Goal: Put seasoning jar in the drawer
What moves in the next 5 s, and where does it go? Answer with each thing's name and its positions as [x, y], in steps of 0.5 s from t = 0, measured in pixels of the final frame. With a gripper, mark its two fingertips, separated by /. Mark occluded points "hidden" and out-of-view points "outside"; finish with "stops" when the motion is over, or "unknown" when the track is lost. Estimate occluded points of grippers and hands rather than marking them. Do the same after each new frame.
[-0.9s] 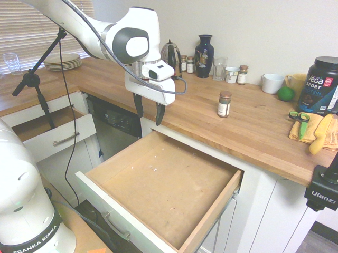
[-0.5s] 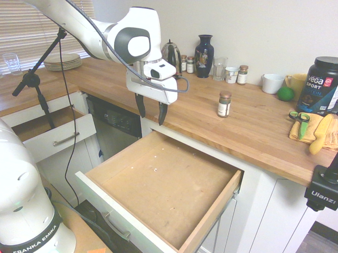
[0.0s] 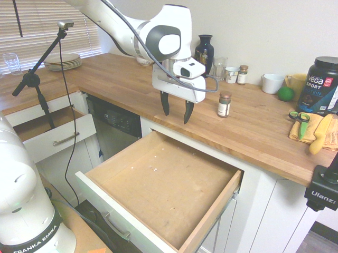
seasoning jar with white label: [224, 104] [224, 104] [224, 104] [224, 104] [224, 104] [223, 104] [223, 103] [220, 95] [209, 93] [185, 105] [177, 125]
gripper: [184, 122]/[167, 115] [210, 121]/[192, 113] [223, 116]/[206, 109] [229, 116]/[213, 109] [233, 115]/[217, 109] [232, 115]/[220, 110] [227, 112]/[220, 110] [224, 104]/[216, 102] [212, 103]/[204, 100] [190, 116]/[181, 113] [159, 152]/[151, 148]

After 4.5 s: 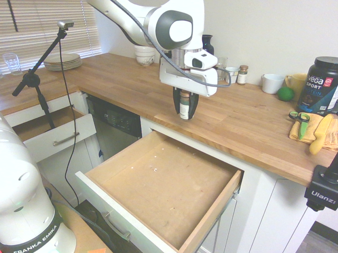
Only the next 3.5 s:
seasoning jar with white label: [185, 105] [177, 125] [169, 145] [161, 164] [163, 176] [164, 181] stops
gripper: [190, 116]/[181, 113] [159, 152]/[151, 148] [162, 164]/[154, 160] [166, 173]/[158, 169] [169, 187]/[161, 183] [167, 188]/[160, 183] [168, 188]/[161, 183] [171, 181]/[156, 171]

